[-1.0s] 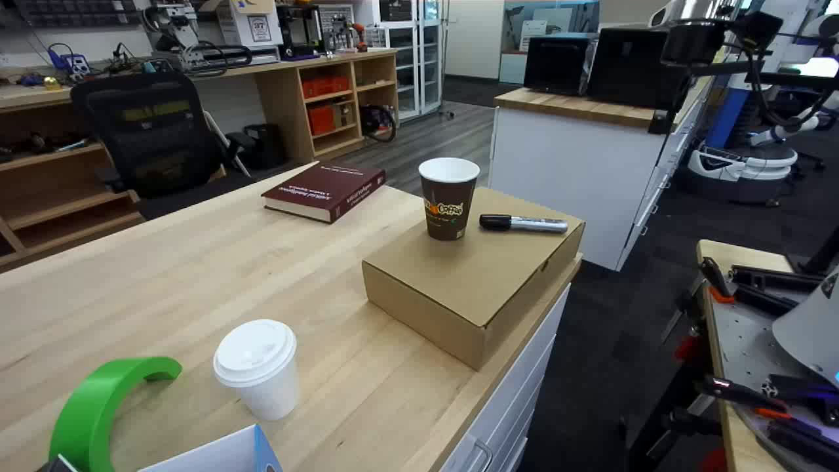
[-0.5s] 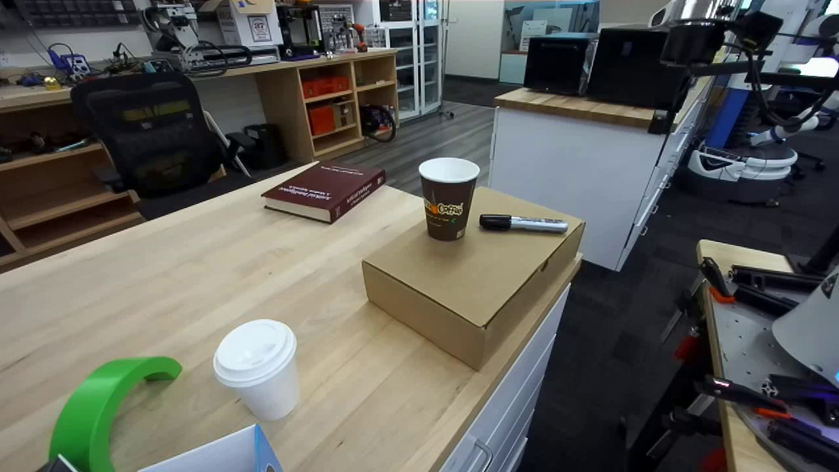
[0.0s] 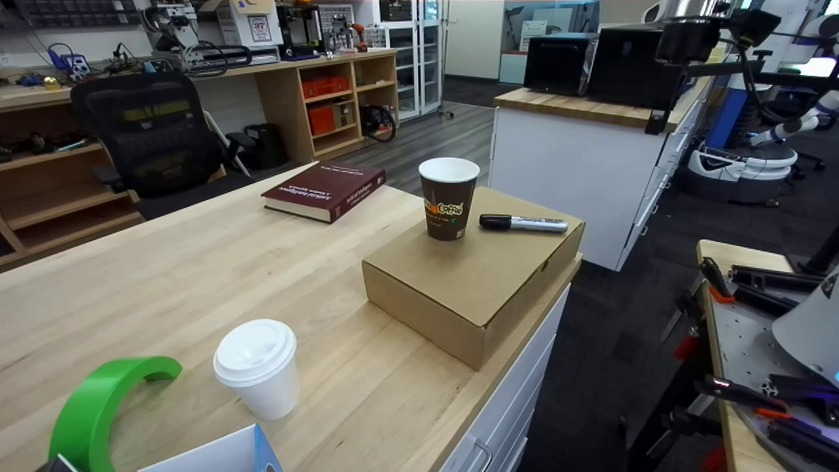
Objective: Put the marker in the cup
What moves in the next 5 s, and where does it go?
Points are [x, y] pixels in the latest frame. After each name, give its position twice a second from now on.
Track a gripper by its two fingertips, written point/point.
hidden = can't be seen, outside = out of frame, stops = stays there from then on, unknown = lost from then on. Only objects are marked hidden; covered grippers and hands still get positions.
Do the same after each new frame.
black and gray marker: [523, 224] [523, 224] [523, 224] [523, 224] [523, 224] [523, 224] [523, 224] [523, 224] [522, 217] [526, 184] [531, 122]
gripper: [656, 132]/[652, 135] [634, 127]/[638, 139] [612, 130]/[624, 149] [589, 143]/[595, 164] [559, 162]/[563, 187] [546, 186]/[550, 212] [544, 203]/[547, 229] [549, 218]/[553, 239] [546, 220]/[547, 228] [549, 190]/[550, 196] [555, 121]/[557, 127]

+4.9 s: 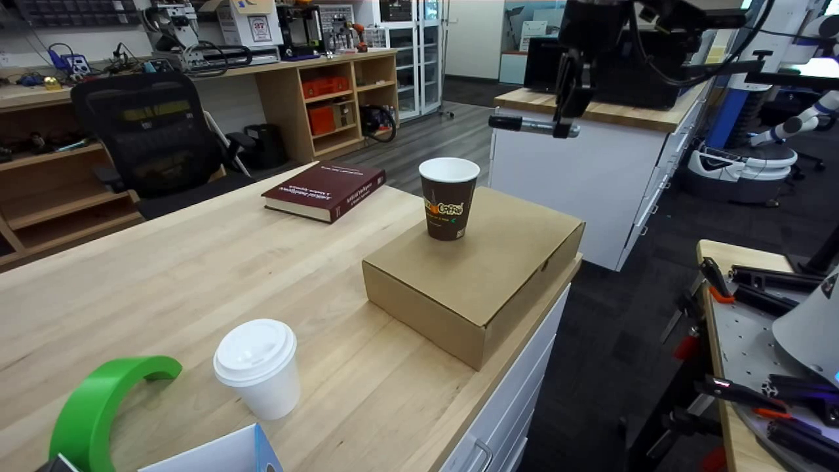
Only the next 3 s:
black and gray marker: [534, 127] [518, 89] [498, 107] [484, 125] [476, 136] [468, 155] [458, 178]
gripper: [557, 129]/[559, 136] [542, 86]/[545, 94] [520, 99]/[526, 109] [504, 106]/[513, 116] [490, 105]/[502, 114] [478, 119]/[491, 126] [464, 111]/[496, 131]

